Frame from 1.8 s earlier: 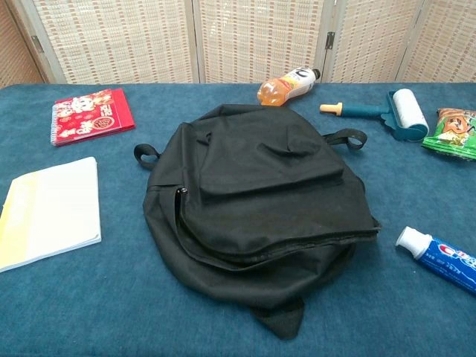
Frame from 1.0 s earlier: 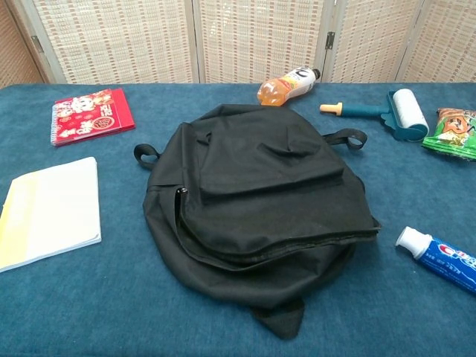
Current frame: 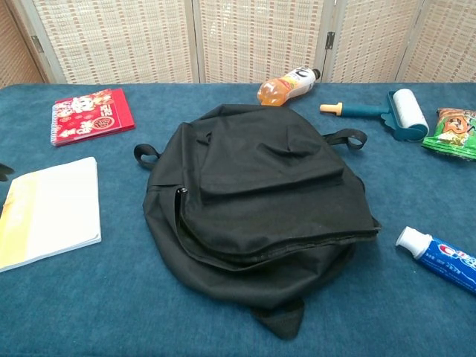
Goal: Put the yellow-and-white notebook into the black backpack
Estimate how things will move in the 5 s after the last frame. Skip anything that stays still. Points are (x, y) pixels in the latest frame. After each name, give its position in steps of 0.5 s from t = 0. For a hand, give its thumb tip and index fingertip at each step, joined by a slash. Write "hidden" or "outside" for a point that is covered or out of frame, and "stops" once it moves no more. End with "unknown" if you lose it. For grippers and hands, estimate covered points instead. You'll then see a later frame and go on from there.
yellow-and-white notebook: (49, 213) (55, 213) (62, 211) (74, 207) (88, 200) (107, 185) (119, 173) (118, 172) (117, 173) (115, 170) (101, 164)
left robot hand: (0, 239)/(14, 171) (4, 239)/(33, 184) (13, 238)/(43, 184) (29, 234)/(56, 180) (47, 223)/(68, 173) (70, 200)/(88, 164) (87, 182)/(107, 160) (95, 186)/(112, 159) (102, 192)/(111, 160) (106, 188)/(103, 166) (89, 176)/(81, 165)

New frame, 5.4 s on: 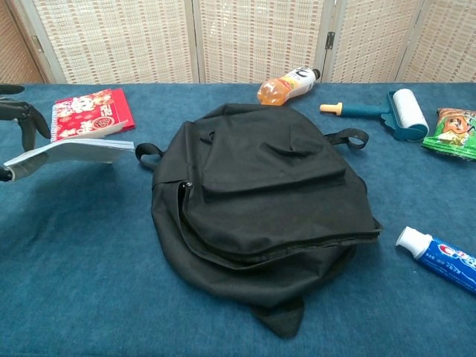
yellow-and-white notebook: (68, 149) (57, 140) (50, 121) (48, 118) (46, 118) (45, 116) (62, 116) (118, 131) (182, 158) (204, 175) (200, 187)
black backpack: (260, 205) (260, 205) (260, 205) (259, 205) (258, 205) (256, 205) (254, 201) (248, 191) (226, 180) (208, 175) (201, 172)
left robot hand: (48, 156)/(29, 151) (24, 147)/(2, 144) (11, 129)/(0, 123) (7, 125)/(0, 119) (4, 123)/(0, 116) (4, 120)/(0, 111) (18, 120)/(1, 105) (74, 135)/(35, 117) (136, 159)/(105, 147) (161, 177)/(139, 167) (167, 203)/(151, 193)
right robot hand: outside (452, 195)/(421, 133) (355, 234)/(315, 175) (342, 244)/(302, 194) (328, 223)/(298, 194) (307, 199)/(289, 183) (272, 150)/(262, 136) (232, 105)/(224, 90) (199, 86)/(193, 72) (181, 79)/(175, 67) (175, 73)/(168, 61)

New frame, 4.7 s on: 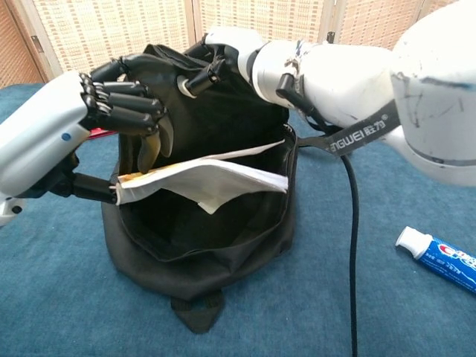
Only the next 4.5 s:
yellow-and-white notebook: (203, 178) (198, 193) (201, 196) (197, 195) (191, 183) (195, 182) (198, 187) stops
black backpack: (202, 173) (199, 170) (197, 167) (196, 164) (189, 165) (188, 167) (190, 170) (193, 170) (196, 176) (198, 198)
left robot hand: (164, 182)/(144, 173) (169, 216)/(156, 206) (179, 223)/(169, 214) (186, 219)/(178, 211) (191, 205)/(185, 195) (193, 207)/(201, 187) (187, 212)/(216, 151) (152, 198)/(182, 123) (77, 173)/(82, 108) (20, 167)/(24, 111)
right robot hand: (178, 78)/(171, 66) (173, 69)/(167, 57) (167, 64)/(161, 53) (169, 61)/(163, 50) (165, 68)/(159, 54) (169, 76)/(167, 60) (183, 82)/(182, 65) (197, 83)/(197, 68) (200, 94)/(202, 76) (223, 161)/(216, 98)

